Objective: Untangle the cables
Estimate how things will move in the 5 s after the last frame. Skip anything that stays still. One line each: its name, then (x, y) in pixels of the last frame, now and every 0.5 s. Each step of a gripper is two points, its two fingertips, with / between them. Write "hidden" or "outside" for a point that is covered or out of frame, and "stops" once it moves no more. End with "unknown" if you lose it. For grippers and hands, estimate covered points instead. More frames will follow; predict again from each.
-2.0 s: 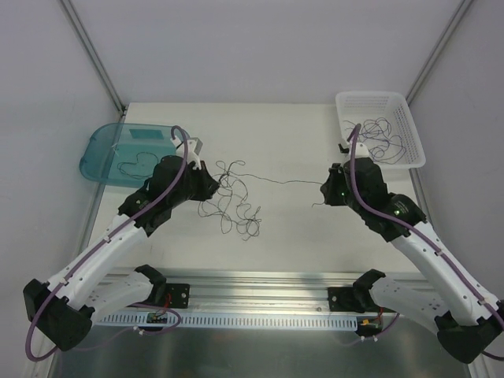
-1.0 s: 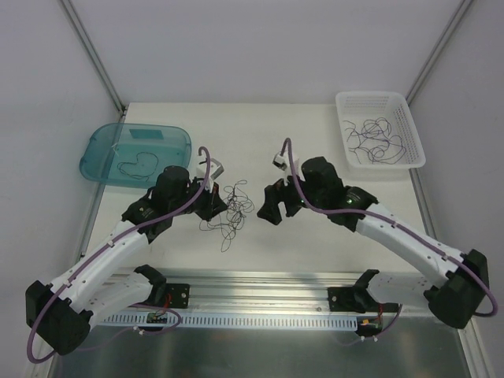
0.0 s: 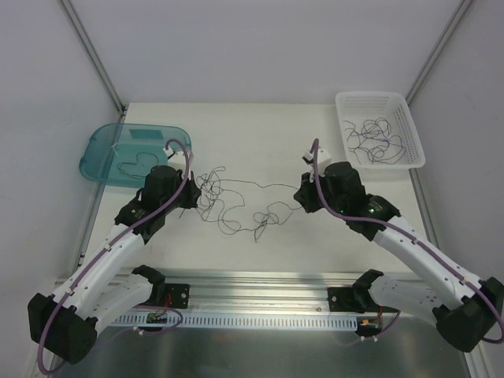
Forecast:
thin dark cable: (261, 209) (300, 191) (322, 191) (302, 215) (302, 223) (291, 219) (283, 218) (283, 217) (293, 211) (323, 196) (359, 176)
thin dark cable: (214, 198) (216, 207) (212, 218) (210, 216) (216, 216) (217, 216) (217, 216) (217, 216) (219, 216) (214, 222) (202, 223)
thin dark cable: (214, 198) (215, 200) (218, 214) (219, 213) (227, 213) (228, 213) (228, 213) (228, 213) (225, 217) (217, 225) (204, 222)
robot's left gripper: (200, 191)/(200, 191) (196, 200)/(196, 200) (194, 211)/(195, 211) (198, 204)/(201, 204) (195, 190)/(212, 194) (196, 206)/(217, 208) (187, 221)/(209, 212) (188, 227)/(204, 219) (189, 218)/(189, 218) (164, 208)/(165, 208) (156, 213)/(156, 212)
robot's right gripper: (295, 195)/(295, 195) (355, 153)/(355, 153) (397, 137)/(397, 137) (355, 172)/(355, 172) (362, 201)/(363, 202) (329, 207)/(350, 209) (269, 223)/(286, 213) (255, 229)/(266, 221) (274, 214)/(274, 214) (386, 155)/(386, 155) (425, 126)/(425, 126)

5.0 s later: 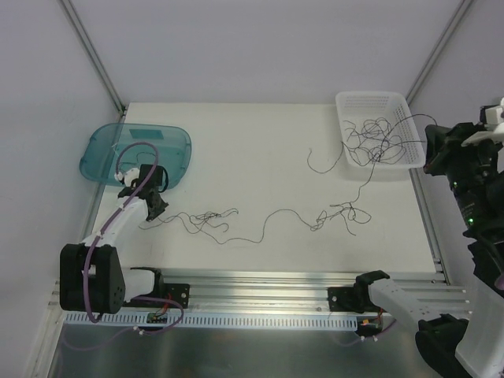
thin dark cable: (362, 174) (322, 197) (305, 201) (306, 193) (308, 188) (313, 183) (343, 166) (372, 183) (349, 196) (326, 209) (306, 220)
thin dark cable: (201, 223) (208, 227) (210, 228) (207, 226) (208, 225) (212, 222) (215, 206) (217, 211) (206, 212) (195, 213) (186, 214)
thin dark cable: (202, 220) (206, 224) (208, 225) (208, 225) (211, 226) (214, 229) (203, 236) (193, 243) (192, 244) (190, 245) (188, 246)
robot's left gripper: (154, 213)/(155, 213) (162, 209)/(167, 207) (207, 201)/(229, 202) (267, 209)/(286, 225) (280, 216)/(295, 234) (278, 219)/(279, 219) (209, 197)/(209, 197) (194, 207)/(194, 207) (183, 210)/(183, 210) (191, 203)/(214, 197) (230, 198)/(250, 211)
robot's right gripper: (431, 125)/(431, 125) (350, 167)/(350, 167) (339, 160)/(339, 160) (341, 147)/(341, 147) (339, 148)/(339, 148) (345, 148)/(345, 148) (402, 154)/(402, 154) (447, 162)/(447, 162) (479, 177)/(479, 177) (367, 179)/(367, 179) (323, 183)/(323, 183)

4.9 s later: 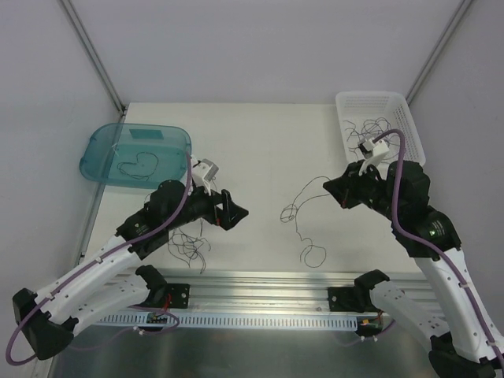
thin dark cable: (306, 220) (293, 216) (288, 218) (263, 171) (200, 128) (148, 126) (140, 156) (136, 159) stops
thin dark cable: (186, 214) (186, 214) (186, 214) (186, 214) (186, 214) (186, 214) (186, 214) (186, 214) (186, 214) (186, 214) (188, 203)
robot's left gripper: (227, 197)/(248, 210) (278, 198)/(295, 219) (288, 203)/(288, 203) (259, 151)/(260, 151) (181, 92)/(182, 92) (126, 98)/(128, 98) (126, 136)/(149, 128) (181, 164)/(208, 165) (205, 183)/(222, 186) (215, 182)/(215, 182) (212, 145)/(213, 145)
robot's right gripper: (325, 183)/(325, 183) (312, 184)/(312, 184) (308, 187)/(316, 185) (331, 186)/(361, 187) (343, 193)/(375, 194) (336, 200)/(367, 199) (335, 200)/(366, 197) (316, 211)/(342, 203) (311, 219)/(334, 210) (285, 227)/(304, 220) (230, 227)/(246, 221)

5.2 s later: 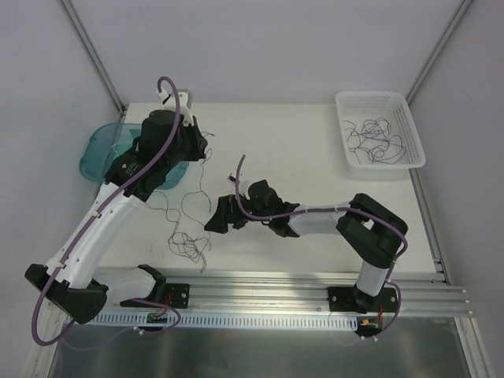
thin dark cable: (190, 197) (187, 192) (203, 184) (220, 179) (228, 180) (230, 184) (234, 193) (233, 205) (226, 225) (224, 223) (222, 221)
thin dark cable: (188, 246) (188, 246) (218, 230) (253, 215) (270, 213) (273, 211) (280, 212) (270, 226) (237, 236) (232, 233) (230, 234)
robot's left gripper: (206, 141)/(207, 141) (201, 134)/(202, 134) (189, 119)/(189, 119) (187, 121)/(188, 121) (194, 128)/(195, 128) (191, 135)/(192, 135) (193, 171)/(194, 171) (191, 196)/(199, 197) (211, 200)/(229, 210) (242, 209)/(252, 221) (249, 207)/(249, 208)
robot's right gripper: (205, 227)/(220, 221) (193, 245)/(207, 239) (216, 242)/(216, 242) (277, 202)/(282, 201) (285, 214)/(298, 209) (282, 222)/(284, 221) (301, 169)/(301, 169) (288, 206)/(288, 206) (263, 207)/(263, 207) (255, 199)/(255, 199) (257, 200)/(261, 198)

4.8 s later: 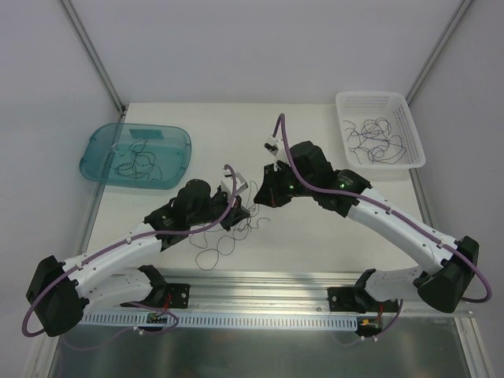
thin dark cable: (223, 221) (220, 218) (218, 213) (215, 212) (205, 206) (190, 203) (177, 203) (180, 209) (182, 211) (183, 213) (195, 211)
thin dark cable: (232, 233) (235, 232) (246, 228) (242, 223) (282, 212) (323, 194) (353, 181) (334, 195) (319, 215) (308, 230) (308, 230)
robot's left gripper: (250, 212)/(250, 213) (245, 192)/(246, 193) (247, 183)/(248, 183) (241, 181)/(241, 181) (190, 166)/(190, 166) (168, 173)/(168, 173) (146, 182)/(147, 181) (168, 208)/(169, 207) (167, 232)/(189, 221) (177, 234)/(195, 225) (196, 226)/(196, 226)
robot's right gripper: (255, 199)/(255, 199) (266, 213)/(277, 209) (239, 218)/(249, 215) (243, 221)/(243, 221) (295, 209)/(295, 209) (352, 192)/(352, 192) (373, 184)/(373, 184) (331, 216)/(332, 216) (314, 219)/(330, 220) (313, 217)/(335, 216) (312, 219)/(334, 219)

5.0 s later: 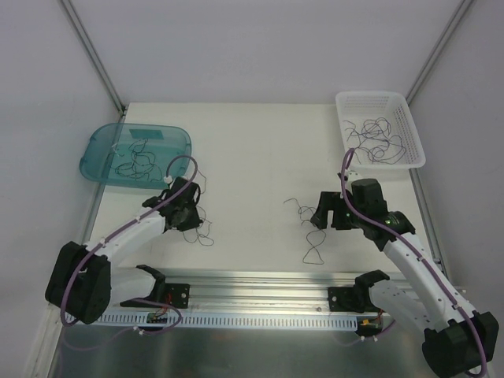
thin dark cable: (196, 211) (209, 161) (173, 129) (144, 149) (152, 155) stops
thin dark cable: (308, 230) (308, 230) (308, 230) (308, 230) (308, 230) (308, 230) (300, 231) (273, 234) (249, 235) (244, 237) (240, 239)
robot's left gripper: (197, 224)/(198, 224) (200, 149)/(200, 148) (162, 103)/(163, 103) (136, 125)/(139, 123) (128, 149)/(155, 137) (161, 186)/(188, 181) (176, 214)/(200, 212) (191, 214)/(213, 213) (218, 222)/(239, 223) (239, 229)/(247, 230) (241, 216)/(241, 217)
robot's right gripper: (312, 220)/(334, 219) (314, 219)/(337, 218) (317, 221)/(340, 220) (317, 223)/(340, 222) (315, 226)/(338, 227) (309, 235)/(332, 237) (303, 240)/(316, 239) (292, 240)/(292, 240) (258, 236)/(258, 236) (250, 236)/(250, 236) (257, 238)/(270, 230)

